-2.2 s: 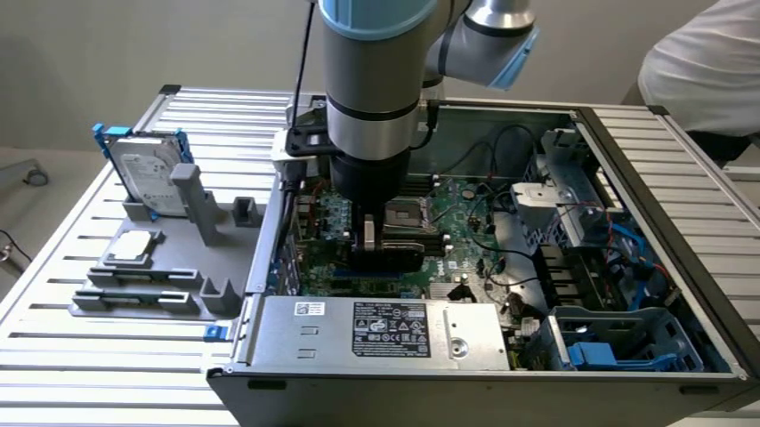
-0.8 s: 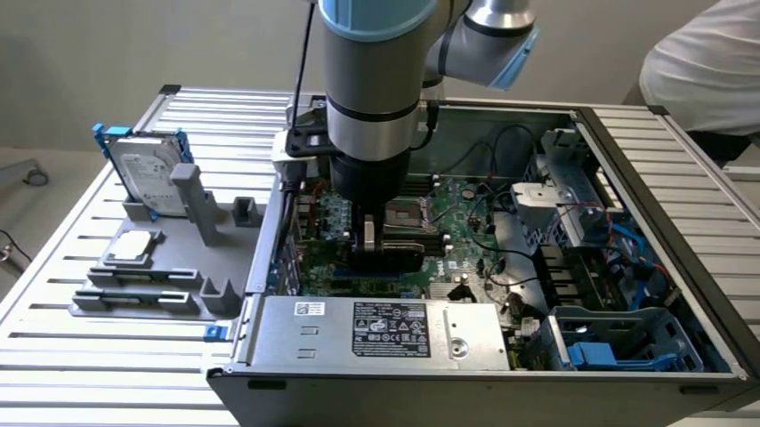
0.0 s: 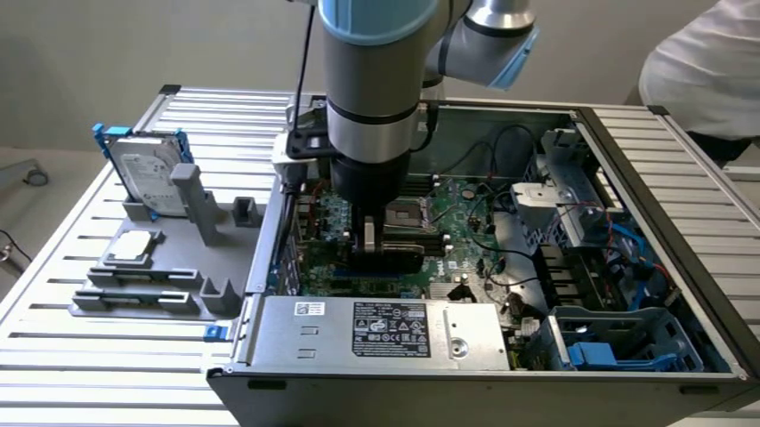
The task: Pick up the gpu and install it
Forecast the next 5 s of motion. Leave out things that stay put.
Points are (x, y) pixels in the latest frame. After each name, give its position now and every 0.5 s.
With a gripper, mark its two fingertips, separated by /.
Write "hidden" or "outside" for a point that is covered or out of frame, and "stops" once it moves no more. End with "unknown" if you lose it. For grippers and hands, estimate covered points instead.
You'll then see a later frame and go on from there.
gripper: (366, 245)/(366, 256) (366, 246)/(366, 256) (366, 245)/(366, 256) (366, 236)/(367, 257) (366, 224)/(368, 248) (367, 215)/(368, 239) (367, 221)/(368, 234) (367, 227)/(367, 227) stops

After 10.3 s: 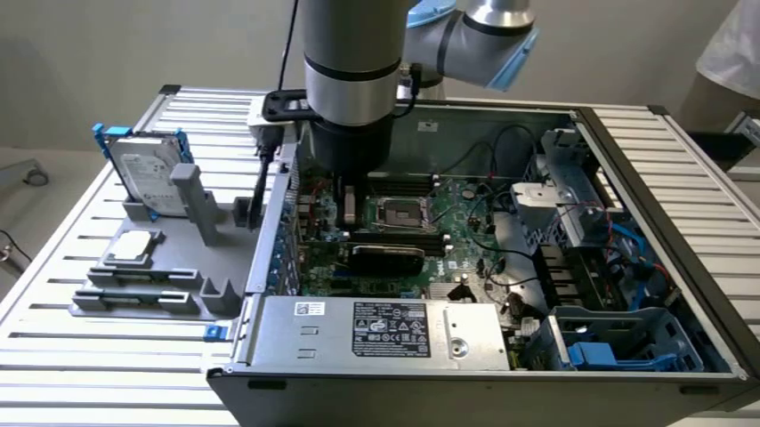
gripper: (349, 226)/(350, 226) (333, 226)/(333, 226) (331, 226)/(331, 226) (328, 231)/(328, 232) (323, 231)/(323, 232) (319, 228)/(319, 229) (314, 227)/(314, 227) (309, 226)/(309, 227) (305, 226)/(305, 226) (304, 228)/(304, 229) (304, 233)/(304, 234)

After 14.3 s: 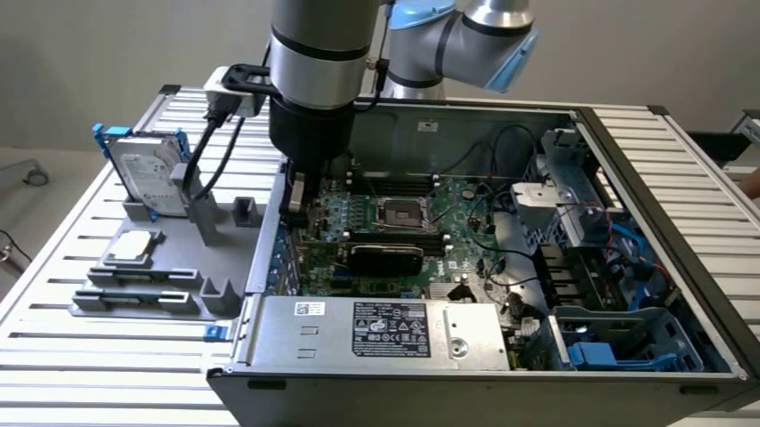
gripper: (300, 224)/(300, 224) (300, 225)/(300, 225) (301, 215)/(301, 216) (315, 211)/(315, 211) (334, 209)/(334, 210) (351, 209)/(350, 209) (366, 209)/(366, 209) (377, 208)/(377, 209) stops

